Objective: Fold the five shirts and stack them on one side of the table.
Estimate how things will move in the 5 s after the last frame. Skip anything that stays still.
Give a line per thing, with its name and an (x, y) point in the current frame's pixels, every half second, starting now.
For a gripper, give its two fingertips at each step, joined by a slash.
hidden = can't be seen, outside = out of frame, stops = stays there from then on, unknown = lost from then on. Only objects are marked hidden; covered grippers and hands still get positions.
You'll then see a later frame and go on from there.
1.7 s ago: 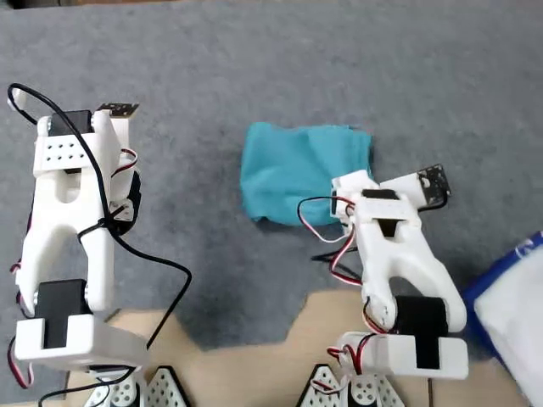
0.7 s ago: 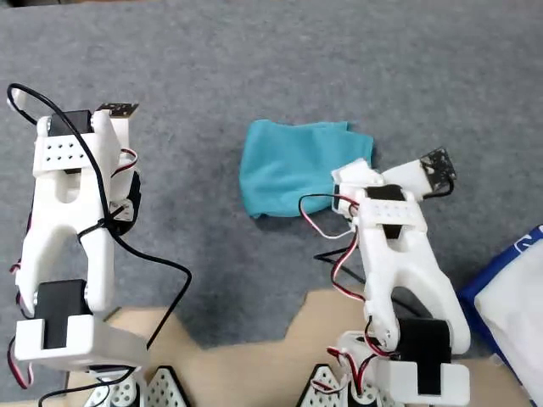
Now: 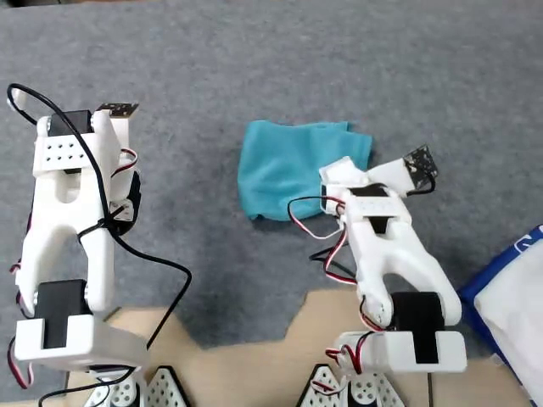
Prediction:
teal folded shirt: (304, 171) (304, 171) (304, 172) (304, 172) (305, 171) (307, 171) (345, 172) (437, 193) (513, 232) (530, 256) (530, 269)
right gripper: (344, 187)/(353, 206) (346, 187)/(354, 204) (350, 190)/(354, 201) (351, 191)/(354, 199) (353, 191)/(355, 198) (357, 192)/(360, 198) (395, 178)/(397, 184) (479, 193)/(481, 200) outside outside outside

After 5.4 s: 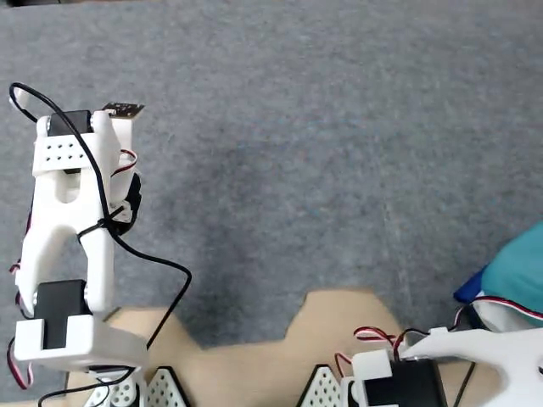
teal folded shirt: (530, 280) (528, 287) (526, 295) (524, 302) (526, 305) (529, 309) stops
gray felt mat: (271, 162) (271, 162) (271, 162) (272, 163) (273, 169) (278, 178) stops
white folded shirt: (521, 316) (521, 316) (521, 316) (521, 317) (523, 321) (526, 324) stops
dark blue folded shirt: (515, 304) (515, 304) (515, 304) (515, 305) (517, 309) (520, 313) stops
left gripper: (115, 215)/(124, 216) (116, 198)/(125, 198) (117, 181)/(126, 180) (120, 175)/(129, 175) (130, 212)/(138, 212) (134, 226)/(142, 227) (145, 218)/(153, 220) (136, 217)/(145, 219) (132, 217)/(140, 219) (131, 197)/(139, 198) (130, 158)/(138, 157)
right gripper: outside outside outside (354, 172)/(369, 172) (353, 209)/(362, 208) (368, 222)/(377, 221) (394, 158)/(403, 156) (412, 186)/(420, 184) (437, 235)/(445, 233) (433, 233)/(441, 230) (411, 165)/(419, 161)

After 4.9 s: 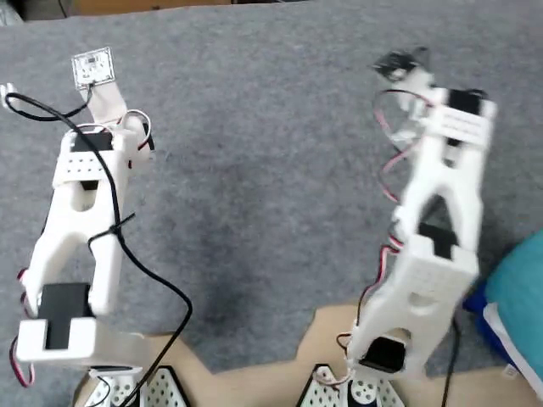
teal folded shirt: (530, 311) (530, 311) (530, 311) (530, 311) (530, 311) (530, 311) (530, 311) (530, 311) (531, 314) (531, 322) (532, 329)
white folded shirt: (528, 326) (528, 326) (528, 326) (528, 326) (528, 326) (528, 326) (528, 326) (528, 326) (528, 330) (529, 338) (529, 346)
dark blue folded shirt: (522, 315) (522, 315) (522, 315) (522, 315) (522, 315) (522, 315) (522, 315) (522, 315) (522, 318) (523, 326) (524, 335)
left gripper: (129, 157)/(137, 155) (133, 163)/(142, 162) (137, 169)/(146, 169) (136, 176)/(144, 176) (124, 205)/(132, 204) (122, 245)/(130, 244) (124, 260)/(133, 259) (127, 276)/(136, 274) (129, 285)/(137, 283) stops
right gripper: (410, 164)/(417, 159) (418, 172)/(425, 168) (425, 181)/(433, 177) (427, 191)/(435, 187) (413, 223)/(421, 219) (404, 250)/(412, 246) (394, 265)/(402, 261) (384, 279)/(393, 277) (378, 289)/(387, 286) stops

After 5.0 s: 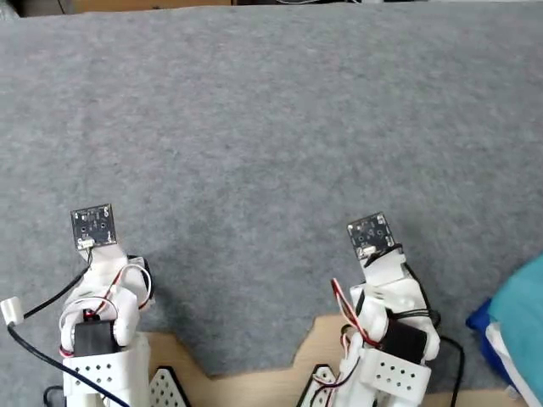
teal folded shirt: (532, 329) (532, 333) (532, 337) stops
white folded shirt: (529, 346) (529, 350) (529, 354) stops
dark blue folded shirt: (524, 335) (524, 339) (524, 343) stops
right gripper: (378, 291)/(386, 288) (377, 291)/(385, 288) (376, 291)/(384, 288) (366, 290)/(375, 287) (344, 287)/(352, 283) stops

